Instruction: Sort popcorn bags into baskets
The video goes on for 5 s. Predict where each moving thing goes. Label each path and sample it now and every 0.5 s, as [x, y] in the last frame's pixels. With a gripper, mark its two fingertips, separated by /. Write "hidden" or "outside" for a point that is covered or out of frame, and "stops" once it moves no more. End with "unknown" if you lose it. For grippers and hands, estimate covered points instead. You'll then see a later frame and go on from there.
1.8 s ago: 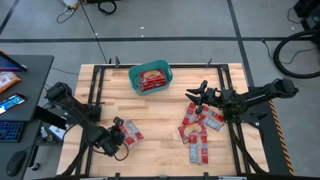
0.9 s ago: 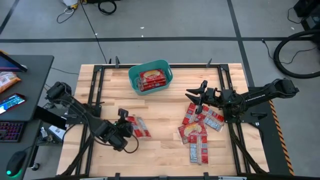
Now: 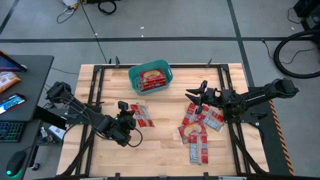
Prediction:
red popcorn bag: [142, 116] [143, 107] [143, 99] [144, 90] [144, 81] [150, 81] stops
robot's left gripper: [135, 111]/[135, 111] [137, 103]/[137, 103] [148, 96]/[148, 96] [147, 72]/[147, 72] [140, 73]/[140, 73] [150, 82]/[151, 86] [147, 91]/[148, 93] [144, 93]/[144, 96] [142, 93]/[142, 96] [134, 95]/[135, 98] [132, 109]/[132, 111]
robot's right gripper: [185, 94]/[186, 90] [185, 94]/[186, 90] [185, 94]/[186, 90] [185, 94]/[186, 90] [185, 94]/[186, 90] [184, 98]/[184, 94] [177, 106]/[178, 102] [174, 118]/[174, 114] [181, 125]/[181, 120] [184, 131]/[183, 125] [184, 129]/[184, 127]

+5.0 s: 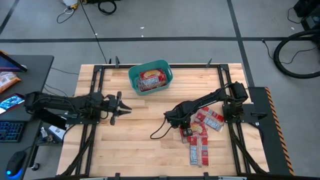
red popcorn bag with yellow logo: [194, 132] [191, 129] [186, 124] [186, 124] [186, 124] [186, 124] [186, 125] [182, 120] [170, 102] [159, 88] [155, 82]
robot's right gripper: [184, 129]/[184, 127] [181, 119]/[181, 119] [169, 106]/[169, 106] [174, 118]/[174, 115] [174, 120]/[175, 115] [177, 123]/[177, 118] [178, 122]/[178, 121] [177, 116]/[177, 116] [163, 99]/[163, 99] [148, 83]/[148, 83] [148, 74]/[148, 74]

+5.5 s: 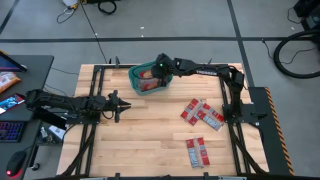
red popcorn bag: [210, 117] [210, 117] [210, 117] [210, 117] [210, 117] [211, 117] [211, 117] [208, 115] [195, 108] [181, 93] [167, 79]
red popcorn bag: [193, 111] [193, 111] [193, 111] [193, 111] [193, 111] [193, 111] [193, 111] [191, 111] [185, 111] stops
robot's right gripper: [154, 74]/[154, 71] [161, 91]/[161, 87] [183, 110]/[184, 105] [196, 119]/[198, 112] [202, 120]/[208, 113] [201, 120]/[206, 114] [202, 119]/[206, 114] [201, 117]/[201, 116] [187, 112]/[187, 112] [174, 99]/[174, 99] [164, 84]/[164, 84]

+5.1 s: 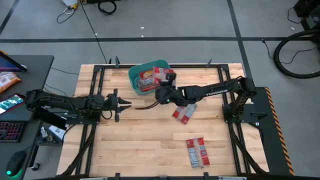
red popcorn bag: [164, 76] [155, 72] [151, 78] stops
robot's right gripper: [160, 82]/[160, 82] [152, 78]/[152, 78] [151, 78]/[152, 74] [154, 100]/[154, 95] [174, 114]/[174, 109] [182, 118]/[182, 113] [184, 121]/[184, 116] [184, 125]/[184, 120] [192, 119]/[192, 114] [192, 116]/[190, 112] [188, 114]/[188, 113]

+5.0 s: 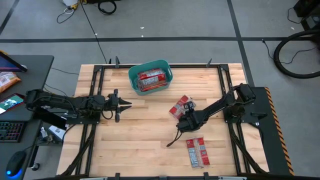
red popcorn bag: [182, 107] [177, 107] [174, 114] [174, 114] [174, 114] [174, 114] [172, 113] [169, 110] [166, 106] [161, 98] [151, 81]
robot's right gripper: [188, 114]/[188, 113] [183, 109]/[183, 109] [174, 99]/[174, 99] [170, 111]/[170, 107] [167, 114]/[167, 107] [167, 112]/[166, 106] [175, 114]/[173, 108] [175, 113]/[175, 112] [171, 109]/[171, 109] [165, 100]/[165, 100] [154, 82]/[154, 82]

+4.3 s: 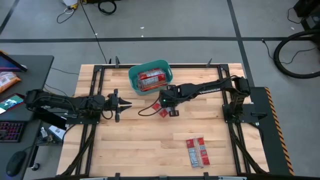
red popcorn bag: [165, 105] [155, 88] [149, 77] stops
red popcorn bag: [198, 152] [198, 152] [198, 152] [198, 152] [198, 152] [198, 152] [198, 152] [193, 142] [178, 120] [173, 115] [173, 116]
robot's right gripper: [168, 104]/[168, 104] [160, 91]/[160, 91] [150, 70]/[150, 70] [153, 70]/[153, 69] [152, 87]/[152, 84] [169, 126]/[168, 123] [191, 150]/[192, 147] [195, 142]/[195, 139] [171, 111]/[171, 108] [172, 124]/[171, 120] [179, 128]/[177, 120]

